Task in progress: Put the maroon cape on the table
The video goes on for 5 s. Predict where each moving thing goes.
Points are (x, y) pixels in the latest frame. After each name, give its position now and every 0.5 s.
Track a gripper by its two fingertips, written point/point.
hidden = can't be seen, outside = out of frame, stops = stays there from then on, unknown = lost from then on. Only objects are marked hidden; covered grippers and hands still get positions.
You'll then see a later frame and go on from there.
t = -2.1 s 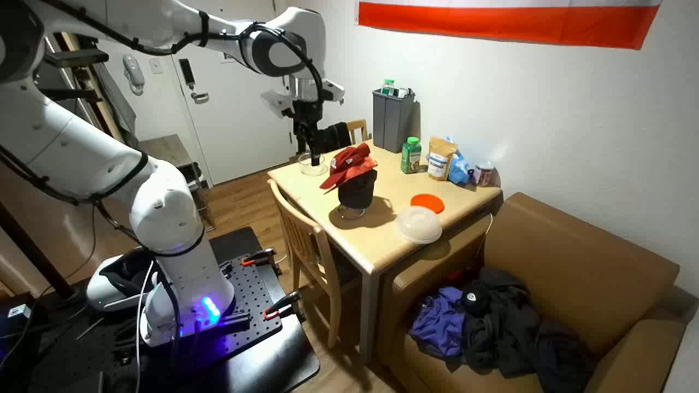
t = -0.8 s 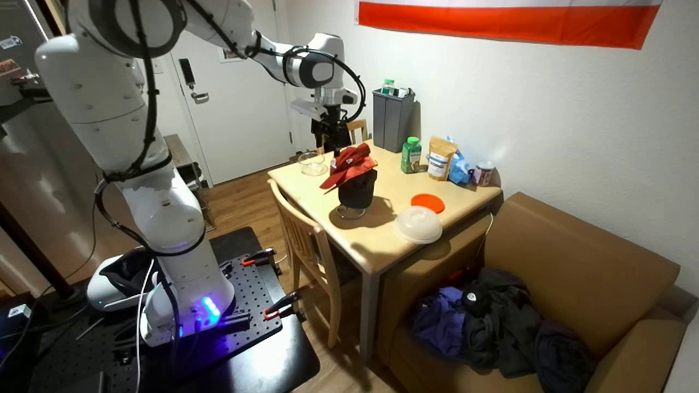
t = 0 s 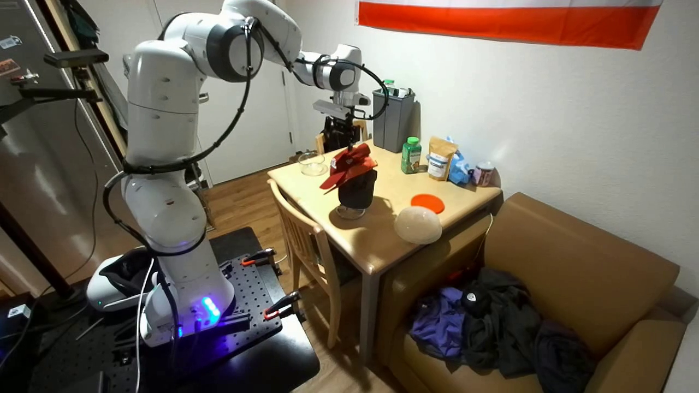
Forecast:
gripper: (349, 151)/(332, 144) (352, 153)/(336, 147) (353, 154)/(342, 149) (358, 154)/(346, 149) (355, 154)/(351, 152) (354, 154)/(352, 153) (358, 156)/(346, 151) (356, 158)/(348, 155) (353, 156)/(353, 156) (353, 147)/(352, 147) (352, 134)/(352, 134)

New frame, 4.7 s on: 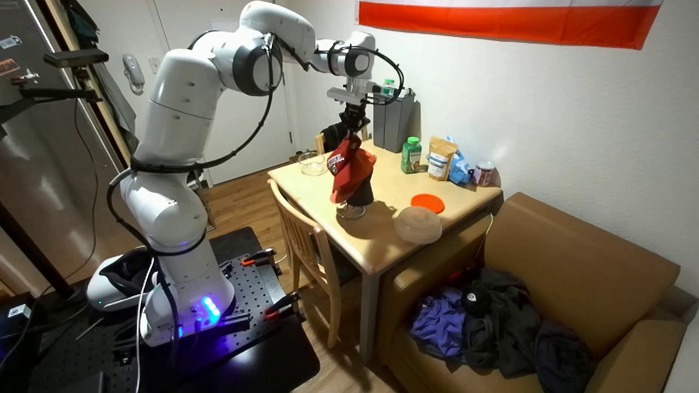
maroon baseball cap: (344, 163) (343, 151) (353, 135) (357, 151) (362, 167) (366, 182) (361, 199) (360, 214) stops
gripper: (352, 140)/(352, 140) (353, 127)/(353, 127) (360, 110)/(359, 110) (366, 110)/(365, 109) (369, 129)/(369, 129) (364, 153)/(364, 153) (360, 174)/(360, 174) (361, 193)/(361, 193) stops

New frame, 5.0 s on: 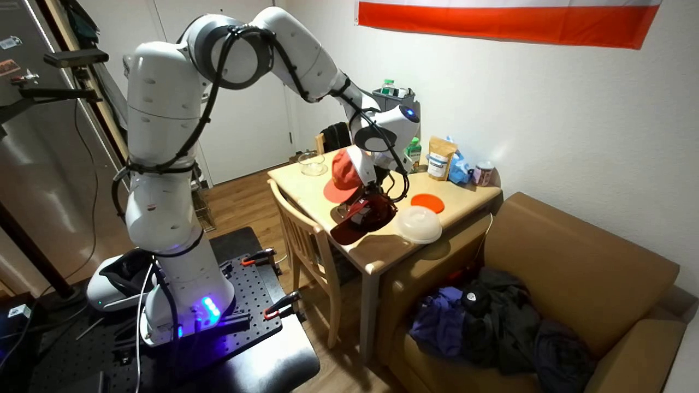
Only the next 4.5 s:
maroon baseball cap: (364, 218) (366, 221) (363, 231) (363, 234) (363, 234) (363, 234) (364, 235) (356, 233) (348, 233) (345, 235)
gripper: (364, 195)/(364, 195) (368, 196)/(367, 196) (368, 209)/(368, 208) (368, 213)/(368, 213) (368, 213)/(368, 213) (370, 217)/(367, 210) (369, 217)/(364, 203) (370, 216)/(365, 202) (374, 213)/(367, 194) (377, 201)/(368, 183)

